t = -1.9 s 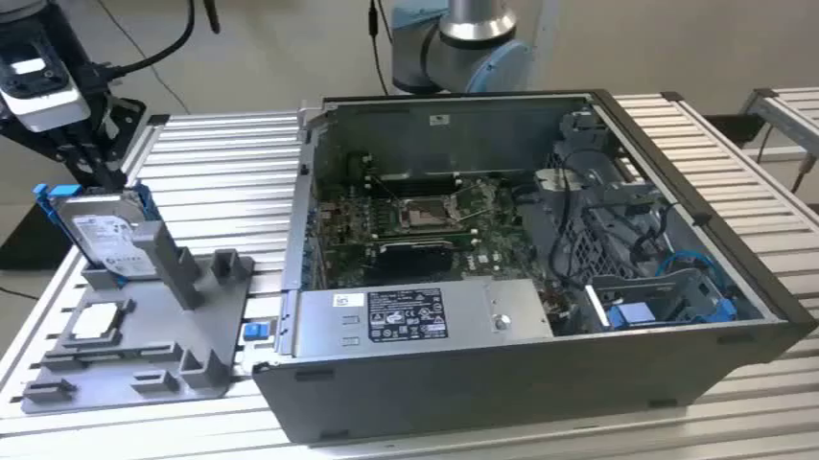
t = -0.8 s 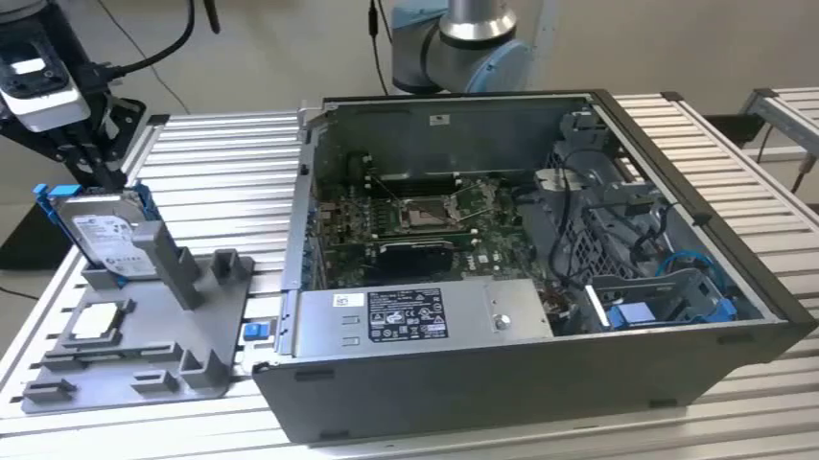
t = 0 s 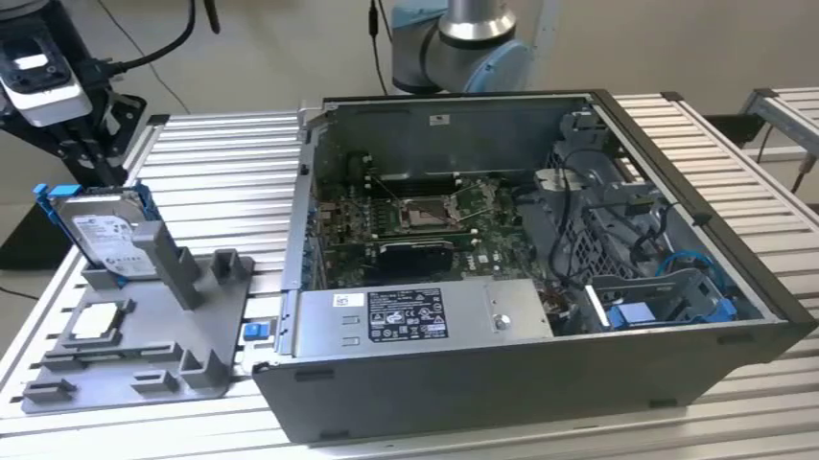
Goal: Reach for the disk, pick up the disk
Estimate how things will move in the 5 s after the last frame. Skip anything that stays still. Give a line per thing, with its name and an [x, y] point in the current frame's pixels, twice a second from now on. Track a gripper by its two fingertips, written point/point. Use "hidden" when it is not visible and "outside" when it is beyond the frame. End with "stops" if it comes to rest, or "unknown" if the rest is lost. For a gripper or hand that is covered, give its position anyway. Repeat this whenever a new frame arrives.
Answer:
gripper: [116, 187]/[116, 187] [109, 182]/[109, 182] [94, 182]/[94, 182] [80, 183]/[80, 183] [67, 184]/[67, 184] [57, 184]/[57, 184] [49, 185]/[49, 185] stops

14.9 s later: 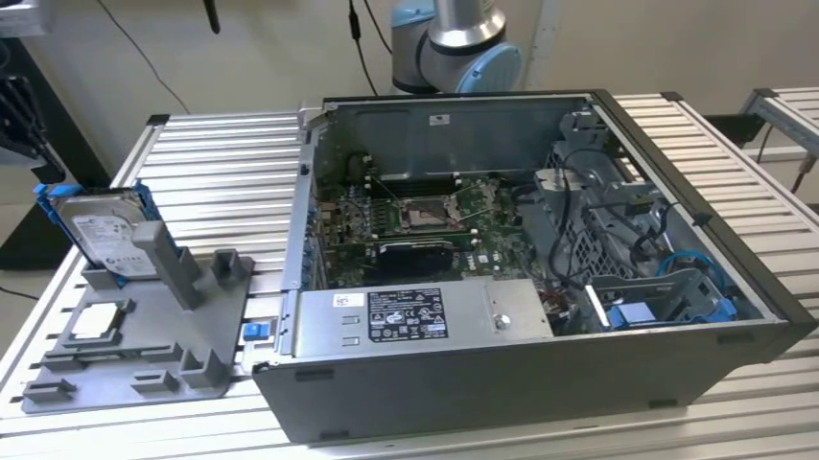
gripper: [52, 186]/[52, 186] [52, 186]/[52, 186] [52, 186]/[52, 186] [52, 186]/[52, 186] [52, 186]/[52, 186] [52, 186]/[52, 186] [52, 186]/[52, 186] [53, 187]/[53, 187] [54, 187]/[54, 187] [44, 194]/[58, 175] [28, 208]/[67, 156]

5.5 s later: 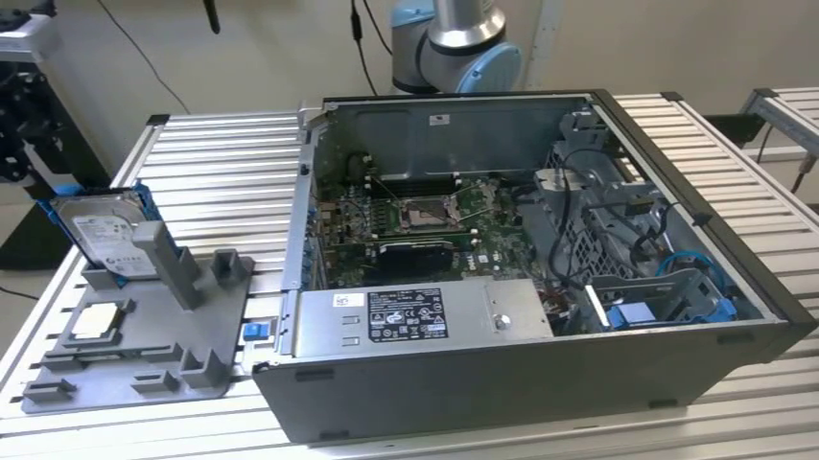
gripper: [25, 211]/[64, 159] [24, 215]/[63, 162] [36, 221]/[70, 168] [44, 226]/[73, 174] [50, 232]/[77, 180] [55, 237]/[81, 186] [61, 243]/[85, 191] [67, 248]/[90, 196] [70, 250]/[93, 199] [72, 253]/[96, 202] [74, 255]/[98, 204]

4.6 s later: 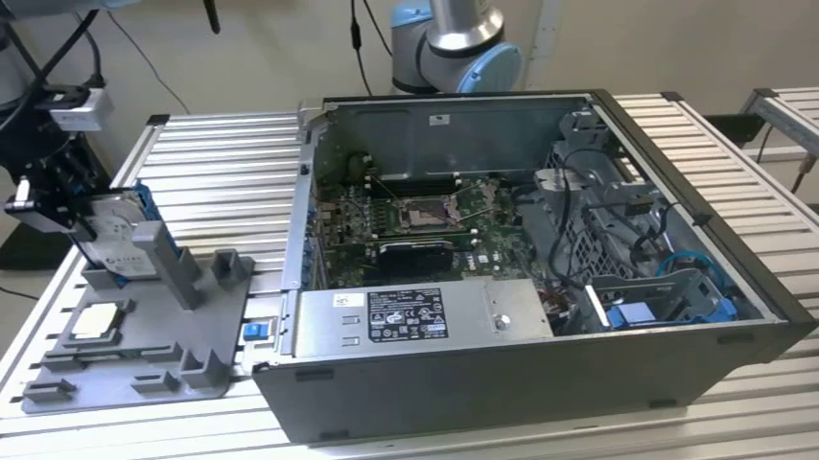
gripper: [73, 253]/[96, 202] [75, 255]/[98, 204] [76, 257]/[99, 206] [77, 258]/[100, 207] [79, 259]/[101, 208] [96, 240]/[96, 240] stops

